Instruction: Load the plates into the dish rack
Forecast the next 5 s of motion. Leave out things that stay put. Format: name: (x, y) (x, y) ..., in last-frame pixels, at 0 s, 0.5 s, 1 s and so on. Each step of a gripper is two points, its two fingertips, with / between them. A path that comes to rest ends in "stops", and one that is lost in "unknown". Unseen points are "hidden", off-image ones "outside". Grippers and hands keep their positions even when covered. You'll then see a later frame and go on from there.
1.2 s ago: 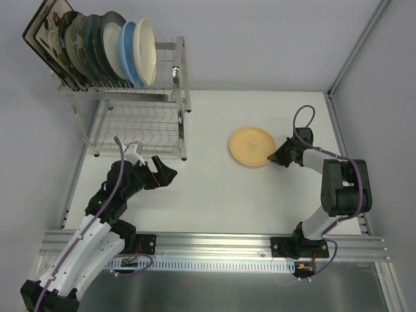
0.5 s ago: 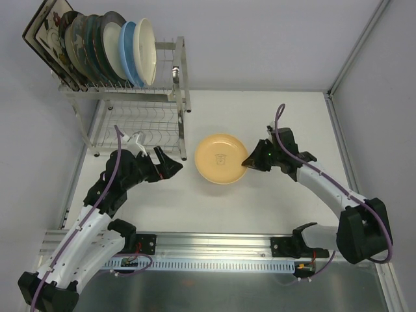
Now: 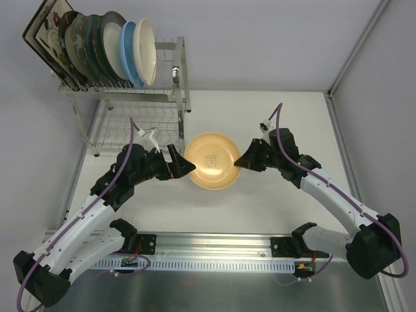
yellow plate with bear print: (213, 161) (211, 159) (209, 160) (208, 160) (205, 156) (198, 135) (182, 90) (161, 43) (155, 29) (155, 34) (157, 44)
robot's left gripper: (178, 167)/(195, 165) (183, 164)/(197, 161) (190, 163)/(197, 162) (192, 162)/(194, 162) (189, 160)/(191, 160) (180, 139)/(183, 140) (160, 83)/(164, 83) (139, 42)/(144, 42) (136, 34)/(141, 34) (138, 40)/(143, 40) (143, 46)/(147, 46)
robot's right gripper: (235, 163)/(236, 163) (233, 161)/(234, 161) (232, 161)/(232, 161) (230, 161)/(233, 161) (229, 159)/(244, 160) (251, 154)/(271, 153) (262, 159)/(285, 160) (262, 160)/(285, 161) (264, 160)/(287, 161) (265, 161)/(289, 162) (267, 160)/(291, 162)

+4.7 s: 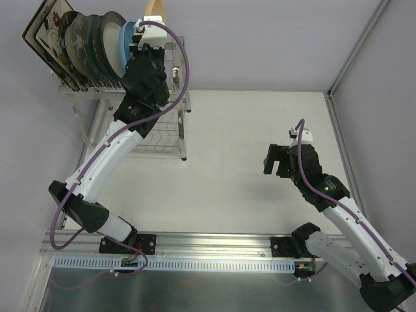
yellow plate with bear print: (155, 36) (157, 46) (156, 50) (155, 52) (154, 53) stops
robot's left gripper: (140, 41)/(144, 41) (144, 48)/(148, 48) (144, 51)/(147, 52) (143, 53)/(148, 53) (143, 56)/(158, 57) (134, 53)/(160, 53) (136, 50)/(167, 51) (125, 54)/(159, 57) (98, 114)/(131, 118) (79, 165)/(110, 165) (77, 188)/(105, 187)
robot's right gripper: (266, 161)/(290, 162) (267, 160)/(291, 162) (267, 161)/(291, 163) (267, 162)/(291, 163) (267, 161)/(291, 163) (268, 161)/(292, 163) (268, 162)/(292, 164) (275, 160)/(301, 162) (301, 155)/(329, 159) (325, 167)/(356, 174) (334, 185)/(363, 194)

